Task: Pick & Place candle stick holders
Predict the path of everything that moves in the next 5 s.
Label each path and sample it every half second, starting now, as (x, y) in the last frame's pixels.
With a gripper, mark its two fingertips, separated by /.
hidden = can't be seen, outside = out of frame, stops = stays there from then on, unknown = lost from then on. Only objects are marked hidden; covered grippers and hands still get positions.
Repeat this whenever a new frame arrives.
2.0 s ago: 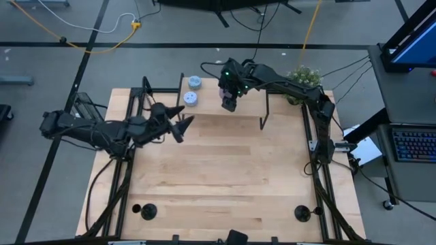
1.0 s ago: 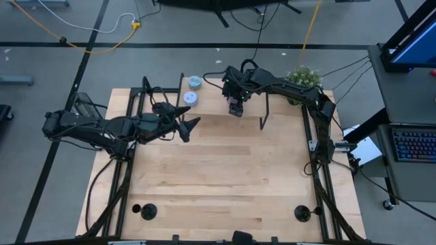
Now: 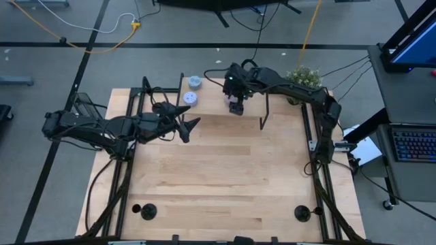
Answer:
robot's left gripper: (191, 106)/(201, 118) (193, 99)/(202, 111) (215, 92)/(223, 107) (227, 83)/(235, 96) (229, 83)/(236, 97) (228, 87)/(236, 100) (227, 90)/(234, 104) (226, 90)/(233, 104) (226, 90)/(232, 101) (226, 89)/(232, 99) (209, 88)/(217, 98)
robot's right gripper: (230, 106)/(234, 92) (244, 105)/(249, 91) (256, 120)/(261, 112) (264, 127)/(266, 123) stops

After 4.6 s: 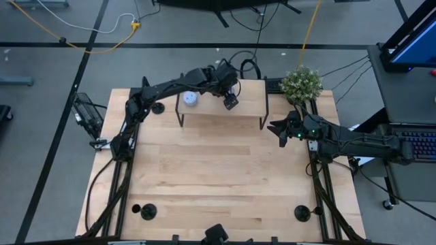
robot's left gripper: (226, 87)/(233, 97) (205, 88)/(213, 98) (199, 88)/(207, 98) (198, 91)/(207, 102) (196, 88)/(206, 99) (195, 85)/(205, 95) (182, 95)/(194, 103) (178, 110)/(189, 117) (181, 109)/(191, 115) (182, 107)/(187, 111) (182, 105)/(187, 108)

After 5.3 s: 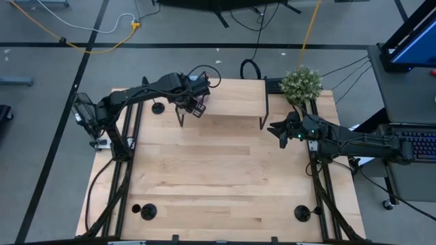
black candlestick holder: (155, 102) (155, 102) (155, 102) (155, 102) (155, 102) (155, 102) (151, 101) (162, 107) (168, 111) (163, 101) (155, 83)
robot's left gripper: (183, 103)/(188, 106) (168, 89)/(174, 91) (150, 89)/(155, 91) (147, 91)/(156, 96) (149, 92)/(157, 95) (148, 100)/(154, 103) (150, 100)/(151, 101) (162, 106)/(163, 106) (161, 104)/(162, 104) (161, 105)/(162, 105) (150, 93)/(151, 93)

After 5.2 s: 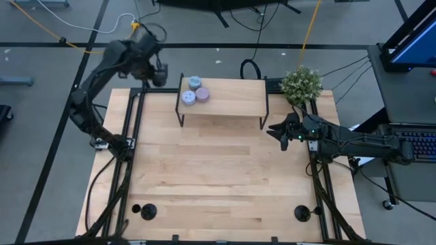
black candlestick holder: (151, 75) (173, 70) (207, 95) (224, 110) (228, 115) (231, 120) (232, 122) (232, 121) (234, 116) (238, 87) (253, 81)
robot's left gripper: (148, 76)/(149, 76) (165, 71)/(165, 71) (195, 92)/(196, 93) (212, 105)/(212, 105) (216, 111)/(216, 112) (220, 116)/(221, 117) (221, 118)/(221, 119) (221, 119)/(222, 119) (216, 106)/(223, 112) (197, 89)/(206, 97) (191, 92)/(201, 100)
robot's right gripper: (266, 131)/(268, 128) (266, 131)/(268, 127) (265, 126)/(265, 120) (246, 117)/(247, 110) (227, 120)/(228, 110) (221, 125)/(221, 114) (221, 124)/(221, 118) (221, 121)/(221, 121) (223, 116)/(223, 116) (232, 81)/(233, 81) (252, 72)/(252, 72)

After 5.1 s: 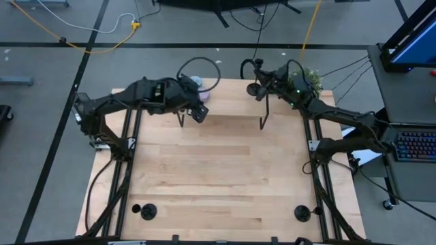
robot's left gripper: (194, 94)/(204, 102) (202, 105)/(212, 112) (203, 105)/(212, 111) (202, 105)/(212, 111) (203, 106)/(212, 113) (203, 106)/(212, 113) (203, 107)/(212, 114) (196, 119)/(205, 127) (171, 162)/(180, 169) (148, 193)/(157, 202) (127, 200)/(134, 211)
robot's right gripper: (254, 70)/(254, 70) (254, 67)/(254, 67) (254, 68)/(254, 67) (253, 69)/(254, 68) (253, 71)/(254, 70) (254, 73)/(256, 71) (255, 75)/(262, 70) (260, 89)/(267, 82) (268, 110)/(272, 101) (264, 119)/(267, 111) (261, 119)/(263, 111)

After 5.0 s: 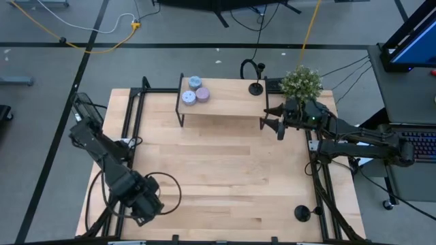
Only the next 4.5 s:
black candlestick holder: hidden hidden hidden hidden hidden (187, 160) (228, 137) (240, 137) (242, 137) (245, 137)
robot's left gripper: (127, 200)/(134, 211) (128, 196)/(135, 207) (129, 193)/(136, 205) (133, 204)/(136, 211) (146, 201)/(146, 202) (179, 157)/(180, 157) (215, 133)/(216, 133) (230, 132)/(230, 132) (240, 132)/(240, 132) (236, 132)/(236, 133)
robot's right gripper: (261, 119)/(263, 111) (261, 118)/(263, 111) (261, 118)/(263, 111) (261, 118)/(263, 111) (261, 114)/(263, 106) (261, 114)/(263, 106) (244, 131)/(244, 120) (242, 140)/(240, 129) (239, 141)/(238, 131) (239, 138)/(238, 133)

